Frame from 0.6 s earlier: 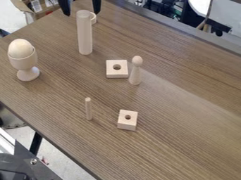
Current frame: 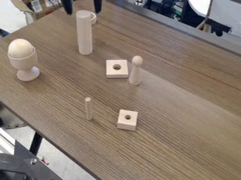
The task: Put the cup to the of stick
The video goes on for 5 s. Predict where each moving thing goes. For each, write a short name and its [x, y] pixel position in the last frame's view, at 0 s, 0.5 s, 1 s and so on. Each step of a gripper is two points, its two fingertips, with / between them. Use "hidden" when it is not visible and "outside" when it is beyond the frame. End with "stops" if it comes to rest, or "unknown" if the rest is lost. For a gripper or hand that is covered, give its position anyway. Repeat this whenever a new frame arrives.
wooden ring cup: [89, 18] [89, 18] [88, 18] [88, 18] [86, 16] [85, 14] [84, 8] hidden hidden [85, 1] [84, 4]
black robot gripper: [70, 14]/[98, 13] [71, 18]/[98, 17] [73, 21]/[98, 21] [75, 24]/[98, 24] [75, 22]/[96, 22] [75, 20]/[95, 20] [74, 14]/[94, 13] outside outside [72, 4]/[98, 2] [71, 10]/[97, 9]

